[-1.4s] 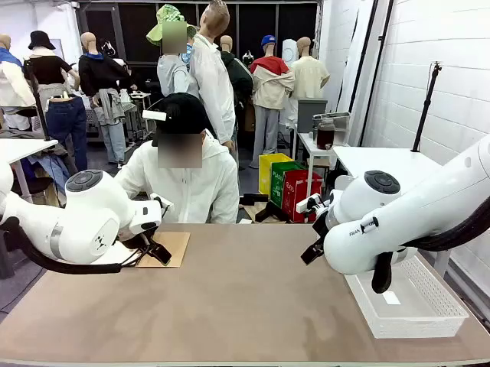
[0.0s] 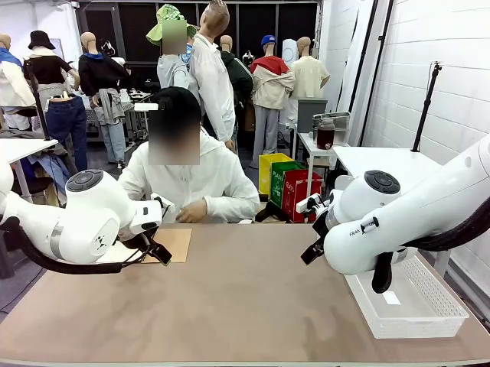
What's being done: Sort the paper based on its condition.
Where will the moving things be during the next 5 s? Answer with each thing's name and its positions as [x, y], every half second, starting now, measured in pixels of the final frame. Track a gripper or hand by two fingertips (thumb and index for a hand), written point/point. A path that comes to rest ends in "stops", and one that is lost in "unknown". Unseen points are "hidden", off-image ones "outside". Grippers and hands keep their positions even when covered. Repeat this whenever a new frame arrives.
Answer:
hand on the right: [180, 212]/[176, 219] [167, 220]/[161, 234] [154, 229]/[145, 249] [149, 232]/[139, 255] stops
robot's left gripper: [169, 264]/[148, 251] [168, 250]/[146, 237] [152, 233]/[128, 221] [139, 219]/[112, 207] [138, 212]/[110, 199] [138, 215]/[111, 203] stops
robot's right gripper: [326, 248]/[305, 263] [327, 235]/[305, 248] [331, 221]/[309, 234] [338, 211]/[316, 225] [339, 198]/[319, 212] [339, 189]/[321, 202] stops

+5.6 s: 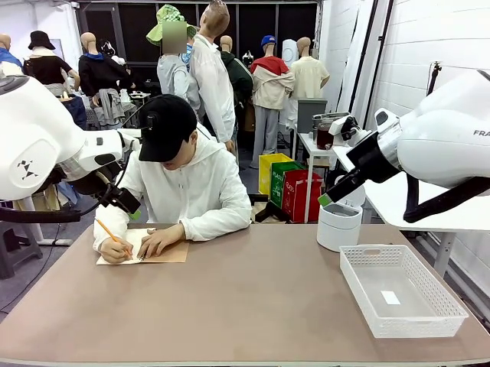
orange pencil: [114, 239] [113, 239] [107, 239] [109, 239] [107, 239] [106, 239] [105, 239] [104, 239] [105, 239] [102, 239] [100, 239]
hand on the left: [132, 248]/[129, 254] [130, 248]/[127, 254] [126, 247]/[123, 253] [127, 248]/[124, 254] [126, 247]/[123, 253] [123, 248]/[121, 254] [123, 248]/[120, 254] [123, 248]/[120, 254] [123, 248]/[120, 254] [120, 248]/[117, 254] [118, 248]/[115, 254]

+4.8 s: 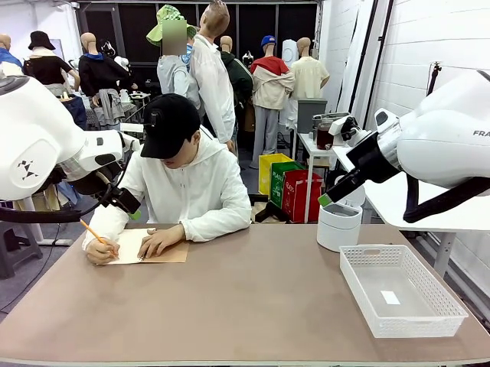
hand on the right: [148, 231]/[138, 256] [148, 231]/[138, 256] [148, 231]/[138, 256] [148, 231]/[138, 256] [148, 229]/[135, 251] [149, 227]/[132, 245] stops

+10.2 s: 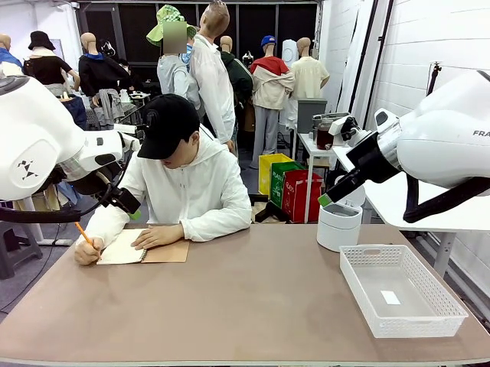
white sheet of paper: [125, 246] [125, 246] [125, 246] [125, 246] [126, 245] [127, 244] [126, 244] [128, 242] [129, 240] [140, 229] [153, 215]
orange pencil: [88, 241] [84, 241] [109, 236] [148, 233] [172, 240] [196, 248] [205, 250] stops
hand on the left: [100, 246]/[99, 256] [96, 246]/[95, 254] [110, 241]/[103, 246] [137, 235]/[131, 239] [136, 241]/[130, 245] [135, 247]/[129, 252] [136, 252]/[129, 258] [134, 251]/[132, 258] [142, 244]/[136, 255] [162, 225]/[157, 236] [179, 207]/[176, 217]
hand on the right: [149, 227]/[131, 245] [149, 227]/[131, 245] [148, 226]/[137, 239] [155, 226]/[156, 232] [174, 234]/[177, 238] [194, 241]/[199, 244] [198, 240]/[208, 242] [155, 242]/[146, 259] [152, 248]/[144, 261] stops

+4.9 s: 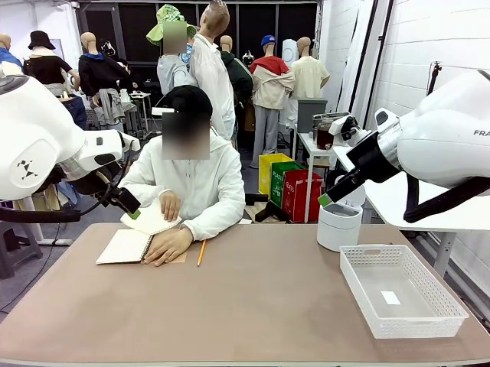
white sheet of paper: [151, 216] [160, 208] [168, 206] [172, 207] [175, 208] [178, 209] [180, 203] [178, 206] [178, 199] [168, 200] [169, 200]
hand on the left: [178, 209]/[175, 219] [183, 199]/[180, 209] [182, 194]/[176, 198] [182, 195]/[179, 199] [182, 196]/[183, 200] [181, 199]/[185, 204] [178, 199]/[176, 205] [169, 189]/[170, 203] [176, 190]/[184, 197] [167, 196]/[176, 202] [165, 196]/[175, 206]
hand on the right: [152, 248]/[144, 261] [152, 248]/[144, 261] [155, 238]/[149, 250] [167, 229]/[161, 239] [179, 220]/[172, 229] [189, 211]/[181, 217] [183, 200]/[184, 204] [175, 200]/[170, 206] [183, 194]/[180, 203] [174, 191]/[168, 206] [168, 192]/[159, 204]

